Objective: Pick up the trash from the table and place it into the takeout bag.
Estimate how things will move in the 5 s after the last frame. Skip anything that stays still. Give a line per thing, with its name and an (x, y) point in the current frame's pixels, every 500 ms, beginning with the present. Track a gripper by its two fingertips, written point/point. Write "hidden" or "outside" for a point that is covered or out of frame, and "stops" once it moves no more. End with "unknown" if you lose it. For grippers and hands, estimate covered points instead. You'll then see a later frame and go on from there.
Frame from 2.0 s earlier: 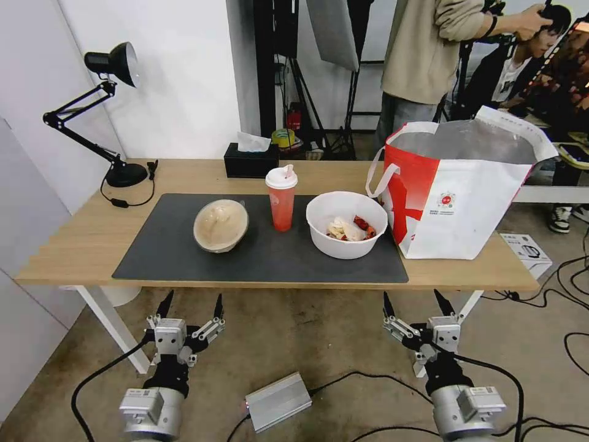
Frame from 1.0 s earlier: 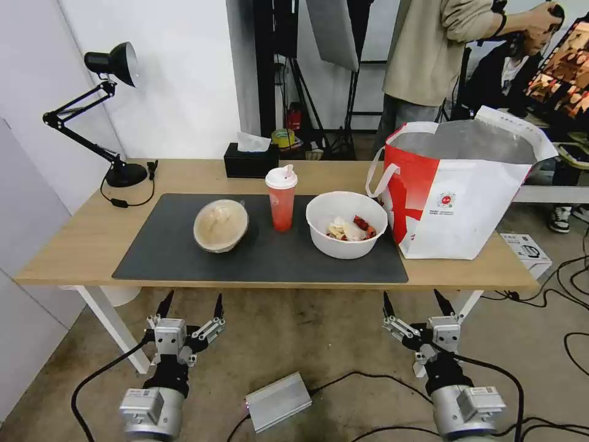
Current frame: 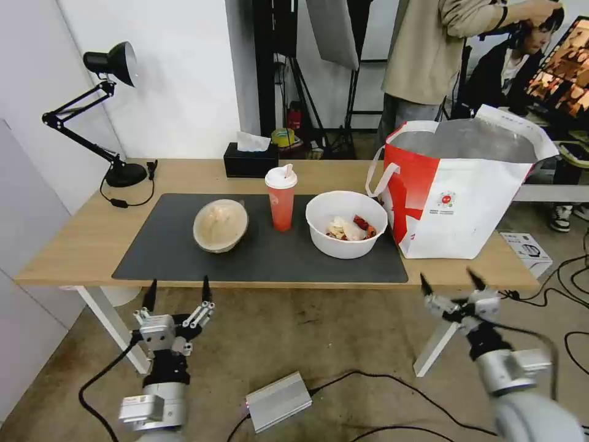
robot's left gripper: (154, 283)/(207, 278) (137, 276)/(196, 272) (134, 274)/(194, 271) (147, 274)/(205, 274) (142, 274)/(201, 274) (142, 275)/(200, 275) (146, 276)/(203, 277) (149, 278)/(205, 279) (153, 279)/(207, 280) stops
robot's right gripper: (468, 269)/(422, 275) (461, 250)/(412, 261) (445, 234)/(398, 253) (421, 220)/(380, 249) (401, 206)/(368, 239) (379, 213)/(351, 246) (364, 219)/(342, 251) (353, 216)/(334, 249) (348, 217)/(330, 249) (348, 222)/(331, 253) (349, 224)/(332, 254)

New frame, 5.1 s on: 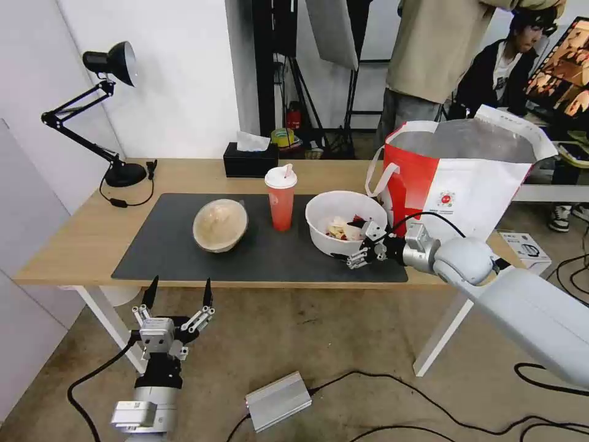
white plastic bowl with food scraps: (346, 225) (348, 223) (357, 219) (363, 216) (360, 216) (352, 215) (343, 213) (334, 213) (326, 203) (336, 175) (374, 135)
red and white takeout bag: (457, 182) (457, 182) (463, 182) (470, 181) stops
robot's right gripper: (349, 224)/(333, 254) (346, 225)/(334, 246) (341, 233)/(338, 238) (341, 236)/(341, 236) (336, 234)/(336, 234) (326, 231)/(326, 232) (318, 232)/(318, 232) (307, 235)/(307, 235) (295, 233)/(295, 233) (304, 209)/(304, 209) (337, 168)/(337, 168)

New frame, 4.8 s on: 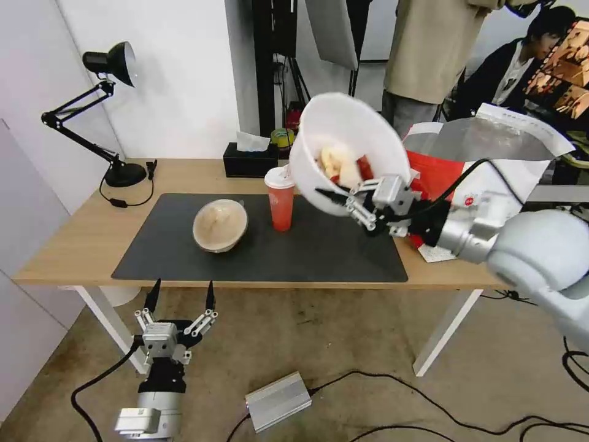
white plastic bowl with food scraps: (349, 155) (403, 113) (463, 73) (501, 62) (518, 66) (504, 92) (497, 105) (496, 108) (492, 110) (492, 112) (496, 101)
robot's left gripper: (158, 283)/(212, 284) (160, 281)/(214, 283) (167, 280)/(221, 284) (168, 280)/(222, 284) (170, 281)/(224, 285) (170, 281)/(223, 285) (170, 281)/(223, 285) (171, 282)/(223, 286) (173, 285)/(225, 288) (177, 287)/(228, 290) (178, 288)/(228, 291)
robot's right gripper: (317, 191)/(317, 192) (364, 148)/(364, 149) (420, 107)/(419, 107) (458, 88)/(457, 88) (471, 93)/(471, 94) (461, 110)/(460, 110) (456, 120)/(455, 120) (456, 121)/(456, 121) (452, 122)/(452, 122) (453, 124)/(452, 124) (456, 112)/(456, 112)

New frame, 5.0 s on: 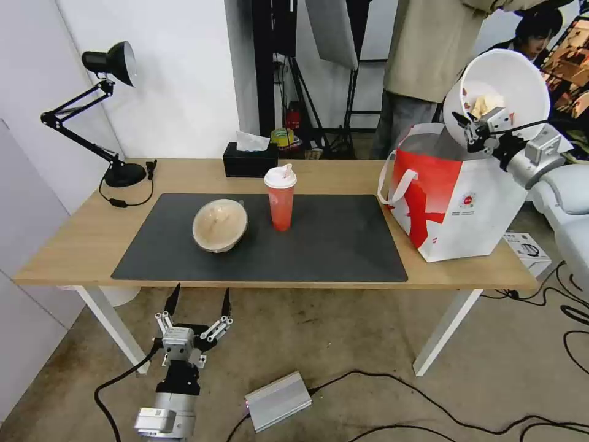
robot's left gripper: (178, 288)/(228, 291) (177, 288)/(228, 291) (176, 288)/(227, 291) (176, 289)/(227, 292) (177, 289)/(228, 292) (174, 286)/(226, 290) (167, 281)/(221, 284) (158, 272)/(215, 276) (163, 272)/(221, 276) (167, 272)/(223, 277) (158, 271)/(215, 274)
robot's right gripper: (456, 112)/(456, 112) (455, 110)/(455, 110) (452, 118)/(448, 121) (465, 113)/(439, 131) (468, 108)/(439, 128) (472, 99)/(436, 123) (455, 129)/(412, 153) (455, 162)/(408, 181) (449, 201)/(399, 218) (428, 226)/(379, 241) (419, 243)/(373, 258)

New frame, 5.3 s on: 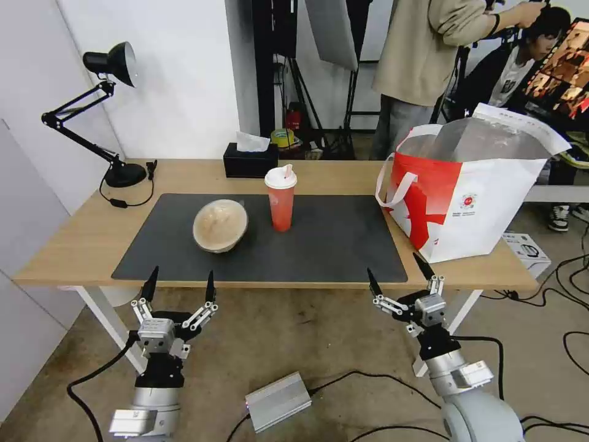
robot's left gripper: (156, 271)/(212, 274) (155, 270)/(212, 273) (152, 272)/(210, 275) (147, 273)/(206, 276) (148, 277)/(207, 279) (139, 279)/(199, 281) (136, 283)/(196, 283) (132, 283)/(192, 282) (123, 285)/(182, 282) stops
robot's right gripper: (415, 256)/(370, 271) (413, 256)/(367, 272) (410, 251)/(365, 267) (398, 248)/(356, 265) (381, 241)/(342, 260) (357, 231)/(323, 251) (347, 214)/(315, 234) (334, 209)/(303, 227) (320, 208)/(290, 225) (309, 205)/(281, 222) (303, 203)/(276, 219)

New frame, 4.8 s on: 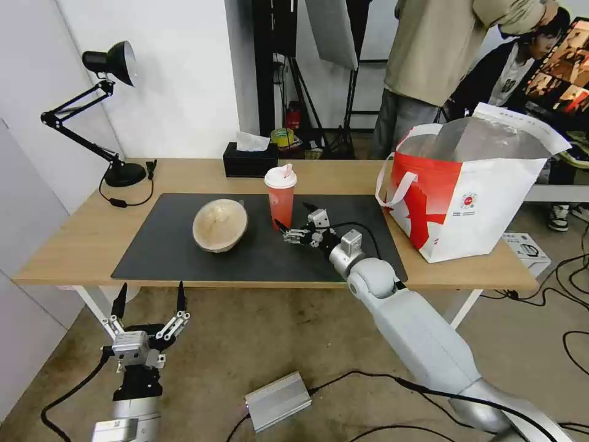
red cup with white lid: (282, 197) (282, 197) (282, 197) (282, 197) (282, 197) (284, 195) (283, 196) (284, 193) (293, 166) (311, 126) (329, 97)
robot's left gripper: (124, 288)/(182, 285) (125, 288)/(182, 286) (125, 289)/(182, 286) (126, 289)/(182, 286) (126, 289)/(183, 287) (125, 290)/(182, 287) (124, 290)/(181, 287) (122, 288)/(179, 285) (110, 288)/(168, 285) (114, 287)/(172, 284) (124, 288)/(182, 286)
robot's right gripper: (305, 204)/(276, 221) (302, 201)/(275, 217) (299, 202)/(272, 216) (297, 199)/(270, 212) (295, 200)/(269, 213) (286, 205)/(274, 211) (281, 209)/(280, 210) (283, 205)/(282, 205) (292, 174)/(290, 174) (306, 138)/(304, 139) (330, 104)/(329, 105)

